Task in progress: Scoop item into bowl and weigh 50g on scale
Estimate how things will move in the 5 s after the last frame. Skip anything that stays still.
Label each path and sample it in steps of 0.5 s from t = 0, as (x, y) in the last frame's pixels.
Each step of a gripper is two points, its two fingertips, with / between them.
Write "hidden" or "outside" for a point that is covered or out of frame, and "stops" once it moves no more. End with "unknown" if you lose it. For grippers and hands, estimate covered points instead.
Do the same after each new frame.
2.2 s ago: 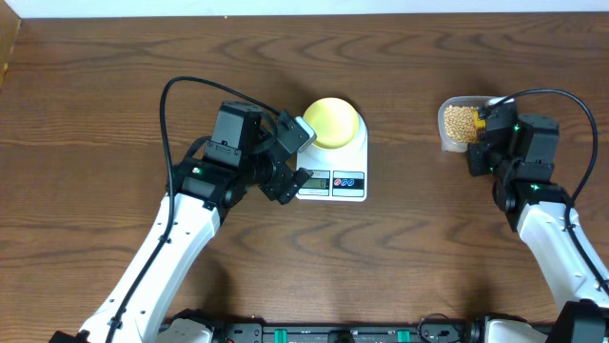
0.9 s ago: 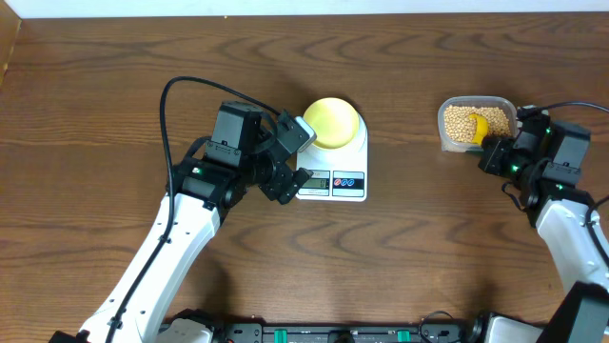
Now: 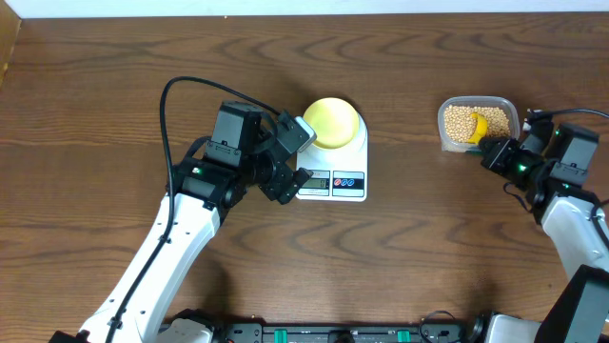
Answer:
yellow plastic scoop: (478, 131) (479, 131) (485, 129) (495, 121) (499, 109) (490, 104) (473, 103) (448, 100) (423, 101) (398, 102) (374, 102)
robot's right gripper: (483, 141)/(483, 141) (494, 142)/(494, 142) (501, 141)/(501, 141) (515, 134)/(515, 134) (521, 122)/(521, 122) (521, 119)/(521, 119) (498, 117)/(498, 117) (467, 112)/(467, 112) (444, 112)/(444, 112) (418, 109)/(418, 109) (394, 112)/(394, 112)

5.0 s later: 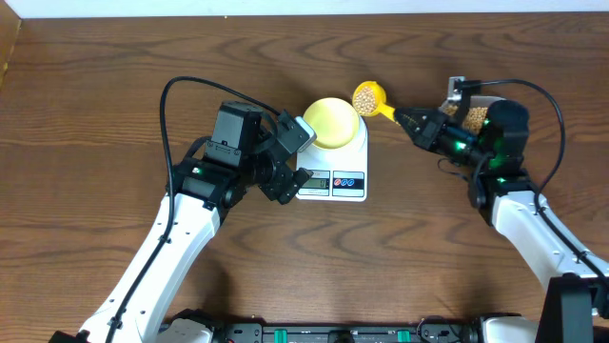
yellow plastic scoop: (374, 102) (361, 105) stops
robot's right gripper: (394, 112)/(394, 112) (380, 115)/(380, 115) (373, 117)/(373, 117) stops

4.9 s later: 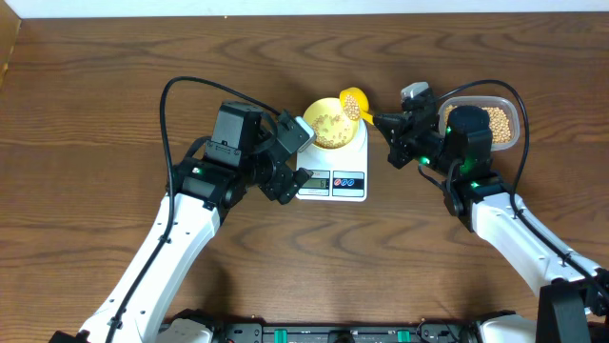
yellow plastic scoop: (358, 108) (358, 108) (358, 110) (358, 110) (342, 124) (338, 118) (376, 83) (470, 77) (528, 99) (568, 120) hidden
robot's right gripper: (375, 118)/(375, 118) (375, 120)/(375, 120) (375, 121)/(375, 121) (374, 122)/(374, 122) (360, 137)/(360, 137) (357, 136)/(357, 136) (381, 105)/(381, 105) (463, 99)/(463, 99) (518, 114)/(518, 114) (552, 136)/(552, 136) (523, 135)/(523, 135)

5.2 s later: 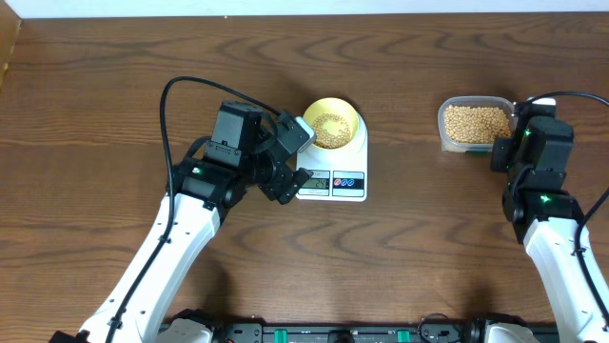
yellow plastic scoop: hidden (503, 118) (494, 120) (487, 120) (476, 122) (469, 124) stops
robot's right gripper: (521, 131)/(521, 131) (503, 127)/(503, 127) (492, 131)/(492, 131) (481, 132)/(481, 132) (472, 132)/(472, 132) (465, 136)/(465, 136) (463, 136)/(463, 136) (470, 133)/(470, 133) (475, 136)/(475, 136) stops

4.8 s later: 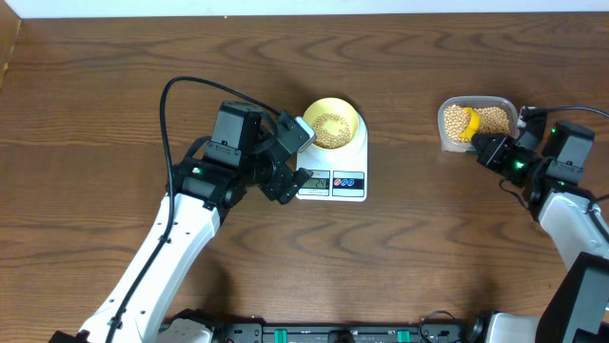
yellow plastic scoop: (469, 127) (468, 128) (469, 128) (467, 123) (467, 122) (473, 121) (479, 119) (477, 115) (452, 107) (415, 102) (376, 103)
robot's right gripper: (475, 137)/(475, 137) (476, 137)/(476, 137) (478, 140)/(478, 140) (476, 134)/(476, 134) (478, 133)/(478, 133) (493, 134)/(493, 134) (498, 135)/(498, 135) (497, 132)/(497, 132) (473, 123)/(473, 123) (435, 116)/(435, 116) (396, 117)/(396, 117)

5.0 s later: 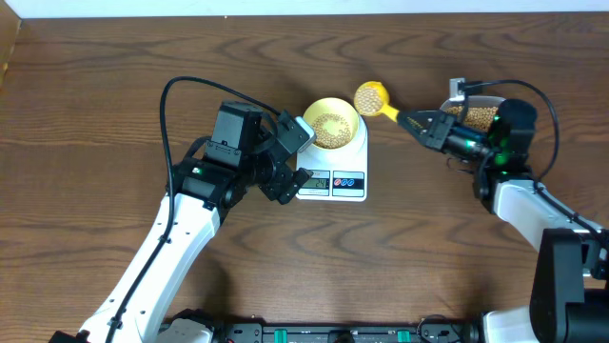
yellow plastic scoop: (376, 103) (348, 109) (346, 106) (345, 106) (345, 106) (345, 108) stops
robot's right gripper: (396, 117)/(396, 117) (370, 122)/(370, 122) (365, 120)/(365, 120) (366, 119)/(366, 119) (365, 122)/(365, 122) stops

